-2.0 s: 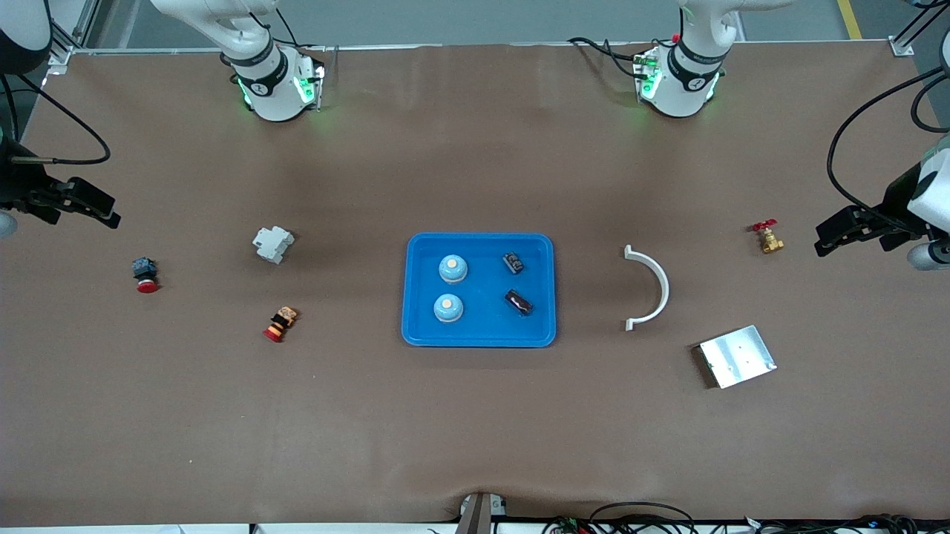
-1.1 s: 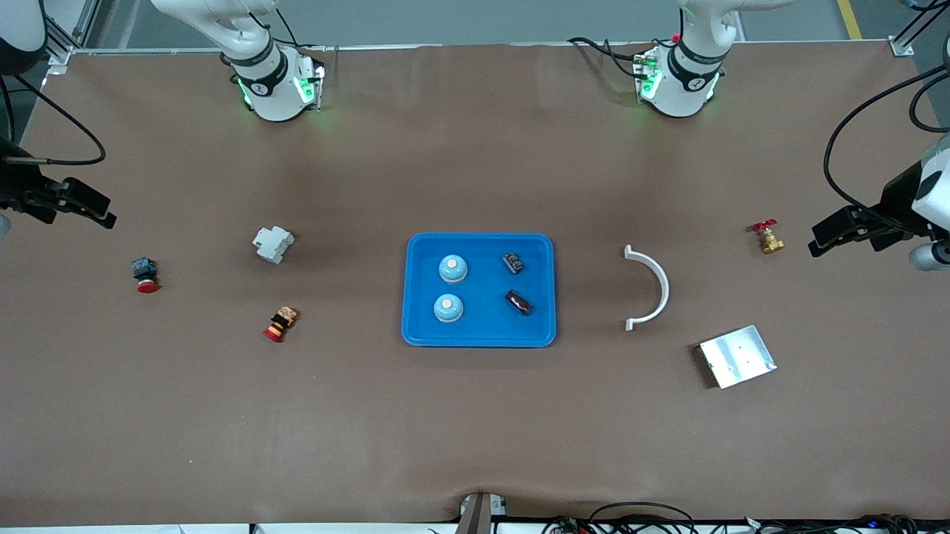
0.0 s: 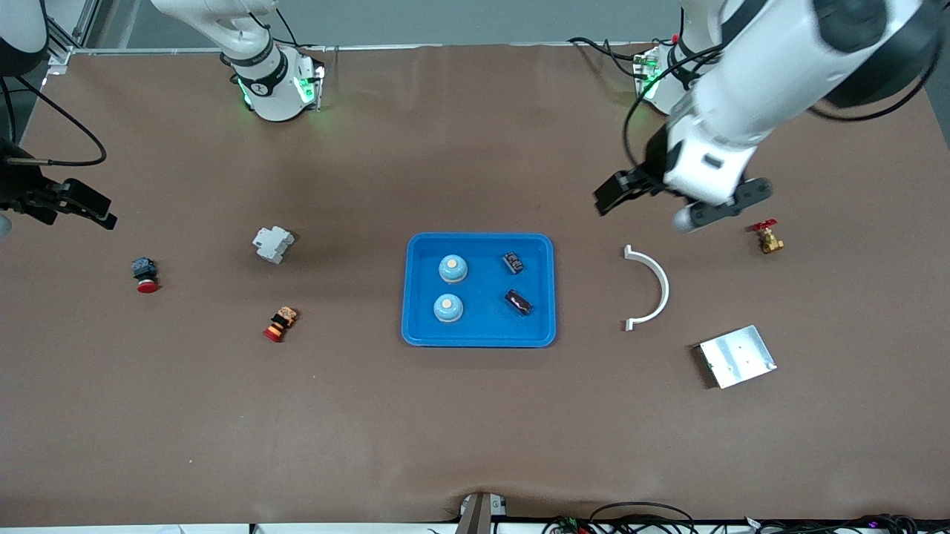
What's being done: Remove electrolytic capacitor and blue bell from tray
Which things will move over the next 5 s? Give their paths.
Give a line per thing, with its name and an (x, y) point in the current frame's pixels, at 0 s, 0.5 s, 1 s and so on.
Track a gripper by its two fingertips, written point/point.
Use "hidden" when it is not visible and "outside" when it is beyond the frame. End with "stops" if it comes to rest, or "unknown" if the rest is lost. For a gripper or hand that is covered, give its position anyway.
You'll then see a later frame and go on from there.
robot's left gripper: (599, 212)/(645, 194) (535, 255)/(573, 228) (514, 292)/(546, 264) (509, 320)/(535, 291) (511, 334)/(532, 303) (505, 329)/(526, 298) (511, 320)/(532, 289) (509, 318)/(531, 288) (511, 313)/(525, 293) (517, 308)/(524, 298) (536, 298)/(545, 288)
robot's right gripper: (57, 220)/(112, 225) (59, 222)/(114, 226) (106, 236)/(158, 241) (211, 258)/(257, 266) (289, 276)/(330, 288) (350, 292)/(387, 308) (398, 296)/(434, 313) (406, 302)/(440, 320) (421, 300)/(453, 318) stops

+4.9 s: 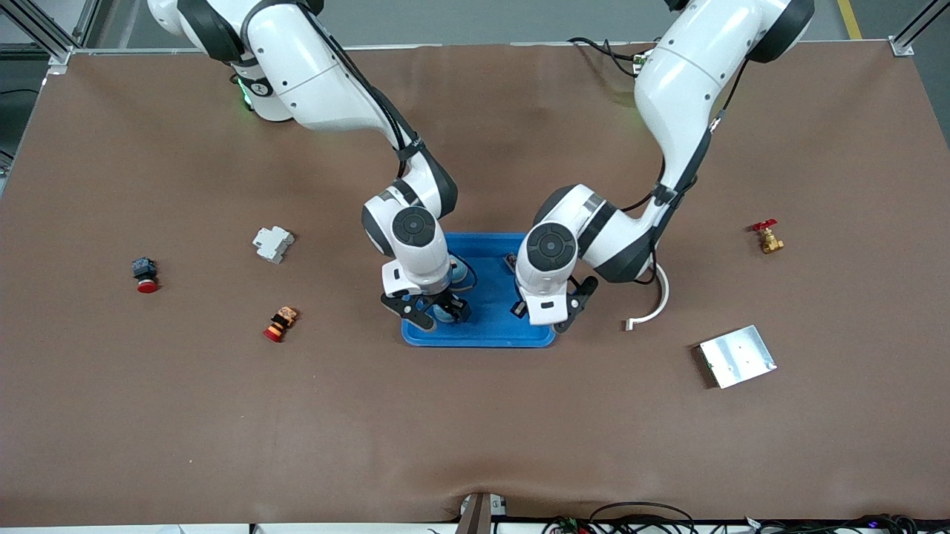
blue bell: (448, 307) (448, 308) (415, 309) (369, 310) (314, 305) (255, 283) (200, 264) (146, 243) (141, 221) (147, 215) (153, 209)
robot's left gripper: (527, 303)/(535, 292) (569, 282)/(580, 274) (631, 260)/(644, 256) (686, 265)/(699, 265) (693, 279)/(706, 280) (678, 287)/(690, 288) (678, 288)/(690, 289) (674, 287)/(703, 290) (678, 287)/(716, 291) (674, 276)/(716, 276) (600, 274)/(639, 255)
robot's right gripper: (426, 301)/(458, 319) (435, 305)/(457, 318) (425, 307)/(448, 320) (366, 312)/(393, 326) (304, 300)/(332, 311) (243, 282)/(271, 288) (191, 265)/(220, 267) (135, 247)/(163, 245) (131, 225)/(157, 222) (127, 221)/(152, 216) (143, 212)/(166, 209)

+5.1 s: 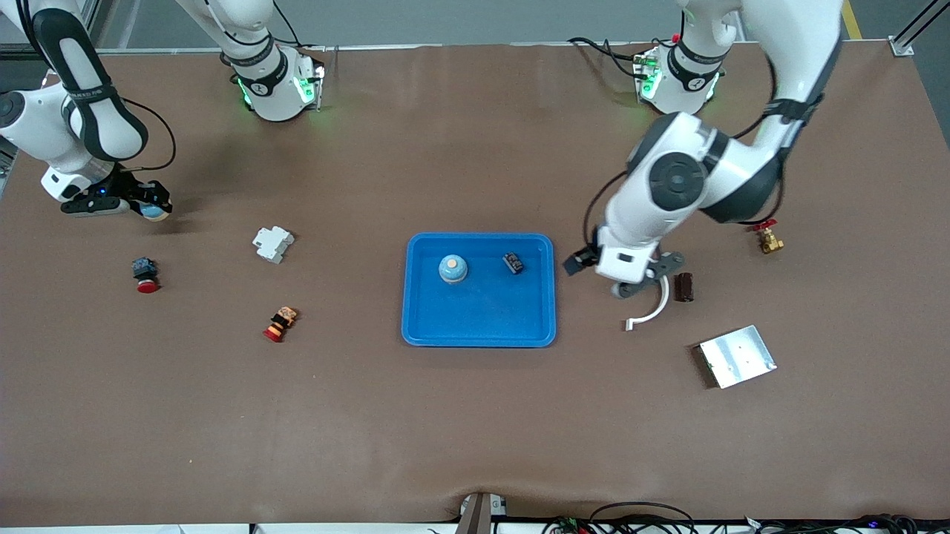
robot's left gripper: (574, 269)/(611, 248) (511, 268)/(542, 242) (503, 276)/(530, 250) (498, 286)/(523, 260) (496, 287)/(518, 262) (503, 284)/(512, 274) (510, 289)/(518, 279) (531, 293)/(542, 283) (582, 281)/(596, 277) (624, 281)/(639, 280) (623, 290)/(638, 289)
robot's right gripper: (144, 212)/(168, 209) (149, 214)/(173, 212) (155, 215)/(177, 213) (162, 225)/(194, 218) (129, 248)/(163, 236) (146, 274)/(186, 271) (169, 288)/(212, 293) (247, 291)/(289, 302) (312, 280)/(351, 296) (372, 267)/(408, 286) (403, 257)/(438, 277)

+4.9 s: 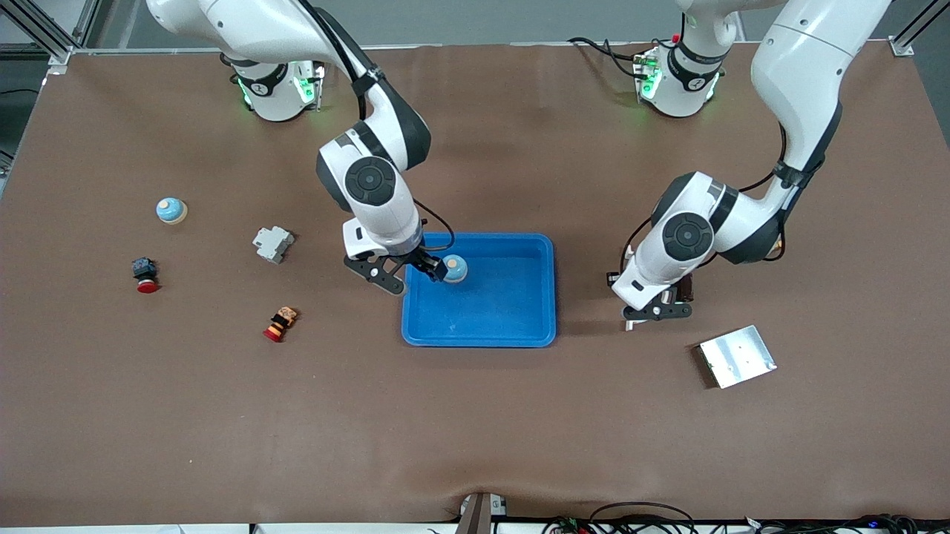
blue bell: (453, 268) (453, 268) (453, 268) (453, 269) (453, 270) (448, 274) (413, 280) (341, 284) (291, 282) (236, 277) (231, 267)
robot's left gripper: (623, 289)/(638, 288) (619, 296)/(633, 295) (617, 302)/(632, 301) (616, 307)/(630, 306) (617, 309)/(634, 308) (609, 310)/(647, 307) (625, 304)/(666, 300) (650, 308)/(695, 302) (734, 305)/(783, 301) (781, 256)/(833, 253) (782, 224)/(837, 220)
robot's right gripper: (400, 257)/(435, 276) (422, 259)/(454, 278) (428, 259)/(459, 277) (433, 260)/(464, 278) (439, 266)/(461, 278) (441, 270)/(462, 282) (400, 277)/(424, 289) (318, 287)/(345, 295) (265, 289)/(292, 293) (222, 282)/(248, 283) (216, 272)/(241, 272)

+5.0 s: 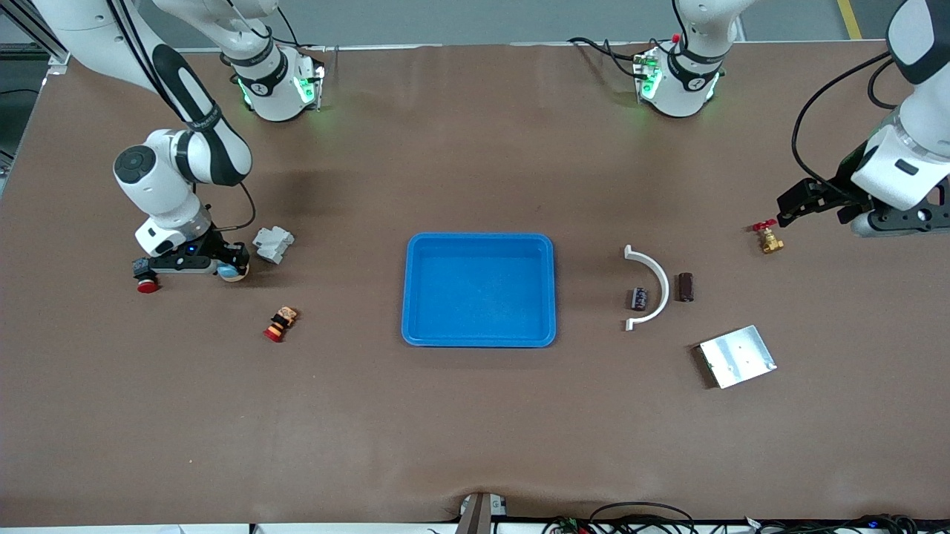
robot's left gripper: (782, 224)/(837, 220) (781, 220)/(835, 216) (784, 225)/(838, 222) (786, 237)/(838, 234) (808, 242)/(858, 236) (811, 248)/(860, 242) (799, 248)/(849, 244) (802, 250)/(853, 245) (794, 247)/(847, 244) (794, 247)/(848, 245) (795, 247)/(855, 246)
robot's right gripper: (216, 272)/(241, 272) (204, 264)/(229, 264) (203, 262)/(227, 263) (203, 262)/(227, 263) (198, 259)/(233, 260) (205, 262)/(241, 262) (181, 270)/(222, 267) (170, 290)/(215, 285) (173, 297)/(219, 296) (127, 294)/(177, 294) (66, 280)/(122, 280)

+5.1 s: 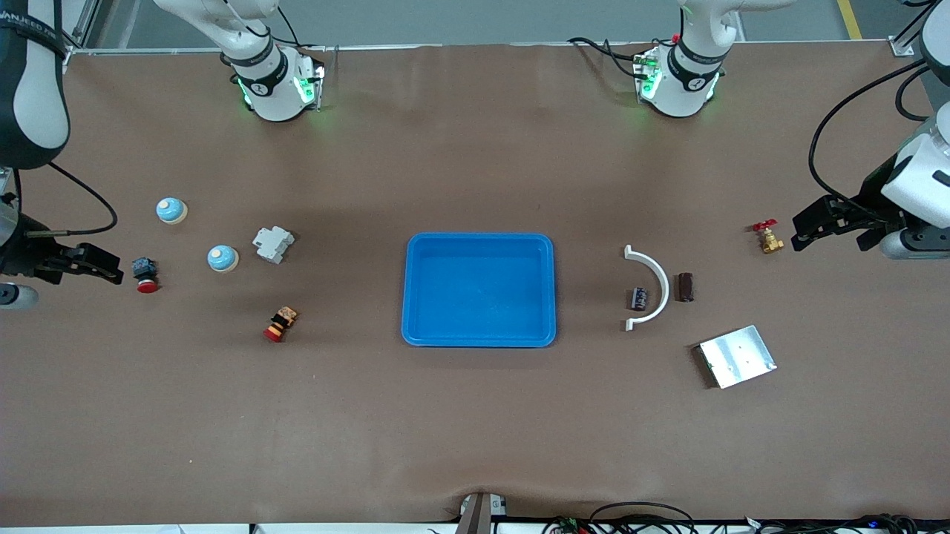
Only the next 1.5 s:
robot's right gripper: (62, 279)/(118, 279) (50, 256)/(108, 255) (47, 248)/(106, 247) (41, 236)/(100, 236)

